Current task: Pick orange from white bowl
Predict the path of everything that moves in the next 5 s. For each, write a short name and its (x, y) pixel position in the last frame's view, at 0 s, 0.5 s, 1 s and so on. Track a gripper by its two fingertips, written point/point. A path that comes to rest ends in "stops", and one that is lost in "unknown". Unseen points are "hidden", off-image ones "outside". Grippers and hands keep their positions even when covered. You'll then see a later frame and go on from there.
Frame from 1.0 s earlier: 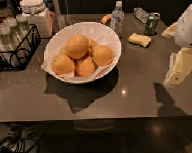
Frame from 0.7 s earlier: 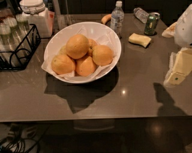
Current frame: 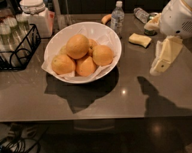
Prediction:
robot gripper: (154, 73)/(145, 27) (139, 59)/(129, 16) (132, 53)/(122, 11) (117, 55)/(108, 18) (107, 55)/(99, 22) (99, 56)/(92, 25) (91, 56)/(85, 27) (85, 57)/(80, 31) (83, 56)/(77, 34) (82, 56)/(78, 34) (81, 56)/(78, 35)

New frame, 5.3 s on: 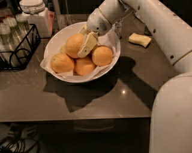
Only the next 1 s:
orange: (77, 46) (80, 46) (84, 46)
robot gripper: (80, 56)/(78, 35) (84, 57)/(81, 35) (87, 59)/(84, 34)

